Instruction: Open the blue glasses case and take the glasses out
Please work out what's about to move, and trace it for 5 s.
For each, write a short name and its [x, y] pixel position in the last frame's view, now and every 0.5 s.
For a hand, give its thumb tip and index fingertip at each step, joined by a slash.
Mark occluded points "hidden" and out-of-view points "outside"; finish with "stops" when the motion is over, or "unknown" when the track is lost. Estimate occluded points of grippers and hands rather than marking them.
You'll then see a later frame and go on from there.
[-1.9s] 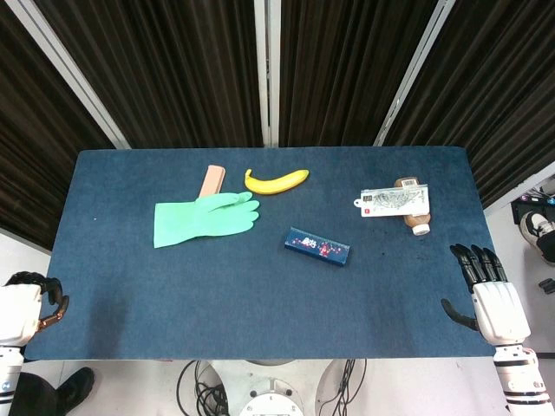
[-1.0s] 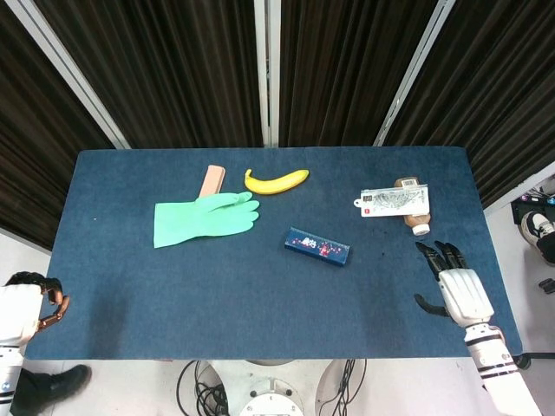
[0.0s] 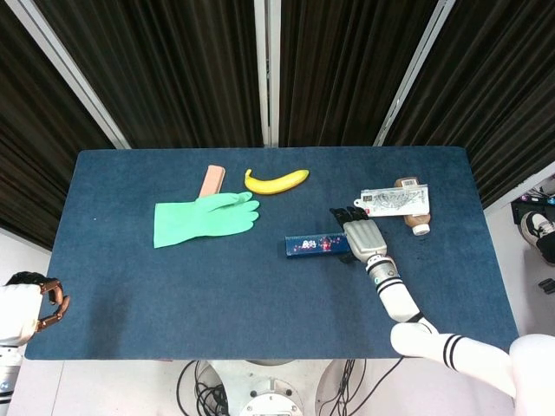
blue glasses case: [318, 244] [317, 245] [317, 245] [317, 245] [318, 247] [333, 267] [330, 255] [330, 255] [324, 253] [307, 251] [308, 242]
right robot hand: [341, 258]/[330, 210] [331, 260]/[317, 215] [320, 258]/[303, 221] [319, 257]/[305, 226] [319, 255]/[308, 233] [332, 257]/[323, 248] [323, 243]/[306, 210] [365, 263]/[350, 216] [356, 269]/[332, 226] [293, 285]/[264, 244] [289, 273]/[264, 234]

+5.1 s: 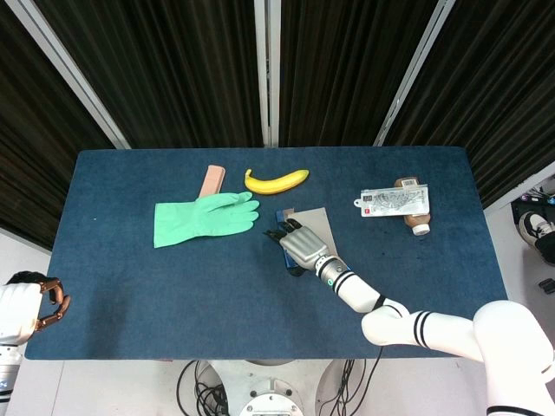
blue glasses case: [309, 240] [309, 238] [307, 237] [319, 247] [331, 264] [334, 271] [334, 271] [334, 271] [331, 268] [303, 252] [291, 246]
thin-framed glasses: hidden hidden [297, 242] [309, 244] [324, 252] [326, 259] [326, 259] [326, 259] [323, 256] [296, 245] [291, 250]
right robot hand: [289, 270]/[264, 232] [283, 274]/[258, 234] [278, 243]/[258, 215] [303, 241]/[284, 212] [325, 249]/[305, 221] [323, 255]/[304, 230] [323, 255]/[312, 241] [323, 254]/[313, 242] [319, 251]/[310, 240] [293, 240]/[285, 227] [283, 236]/[274, 213]

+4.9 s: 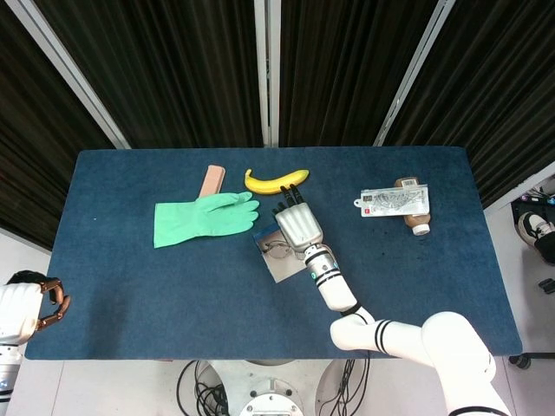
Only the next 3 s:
thin-framed glasses: [289, 246] [301, 264] [301, 264] [301, 264] [301, 264] [289, 277] [264, 296]
right robot hand: [284, 235]/[275, 214] [282, 238]/[268, 210] [304, 257]/[290, 237] [308, 269]/[298, 254] [303, 267]/[298, 259] [290, 278]/[284, 270] [263, 291]/[252, 281]

